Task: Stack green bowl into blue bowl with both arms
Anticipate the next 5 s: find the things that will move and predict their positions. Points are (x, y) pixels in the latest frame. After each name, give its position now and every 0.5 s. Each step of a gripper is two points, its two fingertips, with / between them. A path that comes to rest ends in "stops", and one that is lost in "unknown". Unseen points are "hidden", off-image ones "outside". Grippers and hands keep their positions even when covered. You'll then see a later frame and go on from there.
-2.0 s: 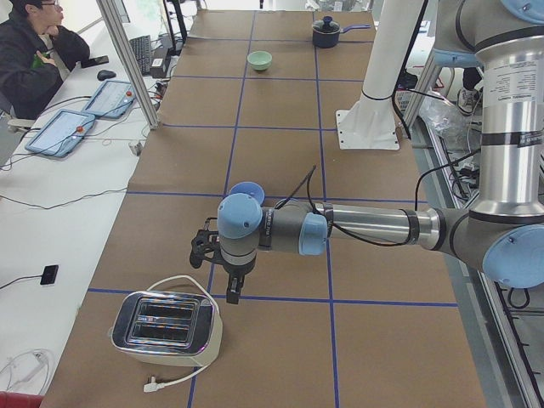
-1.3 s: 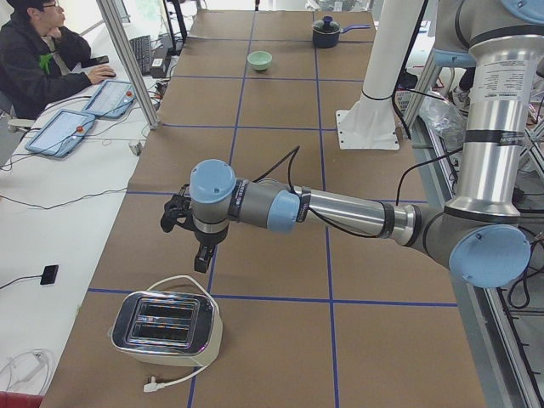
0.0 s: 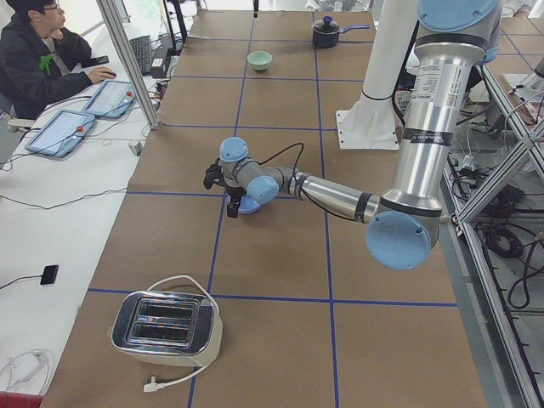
blue bowl: (246, 200) (243, 196) (240, 193) (245, 171) (253, 140) (260, 122) (267, 122) stops
robot's left gripper: (234, 217)/(242, 197) (234, 218)/(240, 202) (236, 208)/(236, 207) (234, 175)/(234, 175) (245, 141)/(245, 140) (265, 132)/(265, 131) (270, 131)/(270, 131) (269, 131)/(269, 128) (253, 128)/(254, 112) (231, 162)/(236, 143) (221, 225)/(231, 202)
robot's right gripper: (256, 19)/(256, 12) (256, 19)/(256, 12) (256, 20)/(256, 12) (256, 20)/(256, 12) (256, 20)/(256, 12) (256, 20)/(256, 13) (256, 20)/(256, 13) (256, 20)/(256, 13) (256, 20)/(256, 13) (257, 26)/(254, 19) (256, 30)/(253, 24)

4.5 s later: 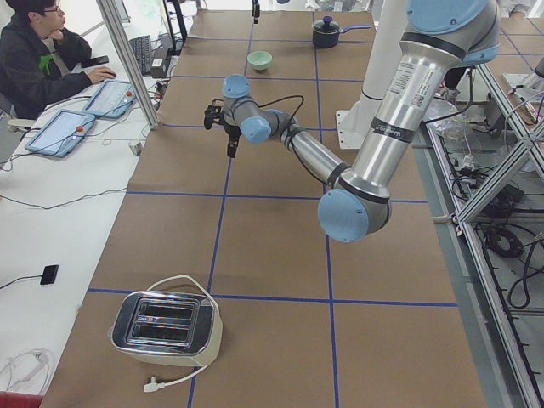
green bowl: (259, 60) (259, 60) (259, 60) (259, 60) (259, 60) (259, 60) (258, 58) (257, 57) (257, 60) (259, 83) (262, 99)
robot's left gripper: (232, 158)/(237, 139) (221, 220)/(231, 197) (231, 284)/(241, 255) (239, 296)/(248, 265) stops
robot's right gripper: (257, 25)/(254, 18) (256, 30)/(253, 23) (258, 38)/(256, 31) (260, 50)/(257, 42) (259, 55)/(257, 47) (259, 55)/(259, 54) (259, 55)/(259, 55) (258, 53)/(258, 53) (255, 50)/(255, 50) (255, 74)/(256, 74) (270, 97)/(270, 97)

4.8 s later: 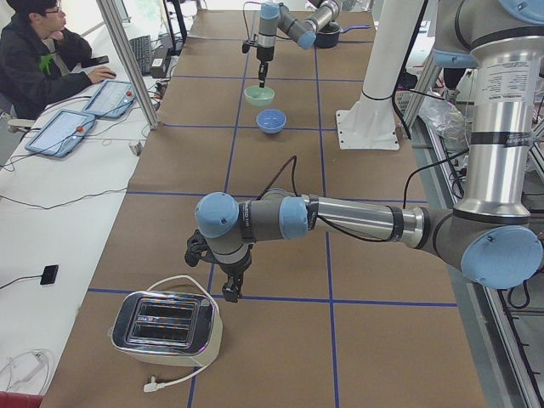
green bowl: (259, 95) (264, 103) (268, 112) (271, 117) stops
robot's right gripper: (262, 88)/(262, 88) (273, 102)/(273, 102) (274, 106)/(274, 106) (274, 108)/(274, 108) (275, 109)/(275, 108) (273, 111)/(273, 110) (270, 108)/(272, 100) (254, 82)/(255, 71) (241, 42)/(241, 33) (256, 14)/(255, 5) (272, 9)/(271, 1)

